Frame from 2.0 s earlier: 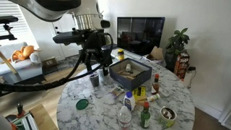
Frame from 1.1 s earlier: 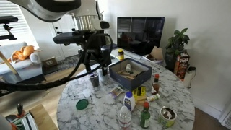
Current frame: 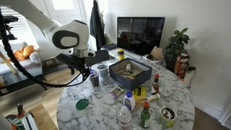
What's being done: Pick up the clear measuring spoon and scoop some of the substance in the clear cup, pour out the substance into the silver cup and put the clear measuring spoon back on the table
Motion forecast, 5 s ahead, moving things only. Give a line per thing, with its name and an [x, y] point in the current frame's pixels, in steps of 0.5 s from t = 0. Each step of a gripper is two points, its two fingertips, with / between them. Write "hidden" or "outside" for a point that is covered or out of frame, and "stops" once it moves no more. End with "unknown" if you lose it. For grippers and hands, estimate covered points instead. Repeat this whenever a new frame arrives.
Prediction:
clear measuring spoon: [86, 93] [86, 93] [86, 93] [86, 93] [86, 93] [86, 93] [86, 94] [84, 93] [81, 89] [78, 85] [79, 82]
gripper: [84, 80]/[73, 75] [79, 84]/[70, 78] [75, 93]/[69, 84] [77, 100]/[73, 90] [78, 99]/[75, 89] [79, 97]/[78, 91] [80, 97]/[80, 94] [81, 97]/[81, 96] [75, 101]/[75, 101] [71, 93]/[70, 92] [74, 81]/[73, 81]

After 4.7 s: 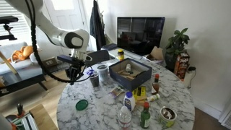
clear measuring spoon: [77, 83] [81, 80] [86, 77] [90, 75] [92, 76] [93, 76] stops
gripper: [72, 85]/[72, 85] [74, 81]/[73, 81] [80, 76]/[80, 76] [90, 78]/[89, 78] [93, 77]/[92, 78] [92, 79]/[91, 79] [92, 79]/[92, 79] [92, 79]/[91, 79] [93, 79]/[92, 79] [91, 81]/[91, 81] [91, 80]/[90, 80]

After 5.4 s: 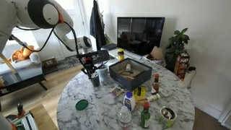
clear measuring spoon: [93, 77] [93, 77] [93, 77] [93, 75] [91, 70] [88, 62] [84, 54] [86, 49] [91, 47] [96, 48] [99, 50]
gripper: [91, 79]/[91, 79] [91, 79]/[90, 79] [90, 79]/[90, 79] [91, 77]/[90, 77] [91, 73]/[90, 73] [87, 64]/[86, 64] [82, 54]/[82, 53] [84, 49]/[83, 49] [92, 48]/[91, 48] [94, 48]/[93, 48] [99, 51]/[99, 51]

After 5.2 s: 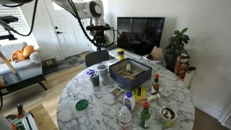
clear measuring spoon: [100, 50] [102, 55] [104, 58] [105, 59] [106, 58] [107, 56] [105, 54] [96, 61] [95, 62] [92, 68] [89, 75]
gripper: [101, 52]/[100, 52] [103, 57]/[102, 57] [104, 61]/[104, 61] [105, 60]/[105, 61] [107, 59]/[107, 60] [108, 57]/[107, 58] [105, 55]/[105, 55] [95, 61]/[95, 61] [94, 61]/[93, 61] [89, 65]/[89, 65] [86, 76]/[85, 76]

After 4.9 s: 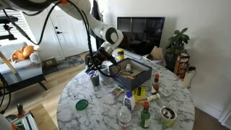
clear measuring spoon: [90, 74] [88, 78] [92, 84] [93, 89] [92, 90] stops
gripper: [87, 74]/[87, 73] [86, 79]/[85, 78] [94, 86]/[94, 86] [98, 94]/[97, 93] [101, 95]/[96, 93] [109, 89]/[99, 86] [110, 88]/[99, 86] [106, 86]/[95, 84] [109, 80]/[98, 78] [109, 67]/[98, 67] [105, 59]/[93, 59]

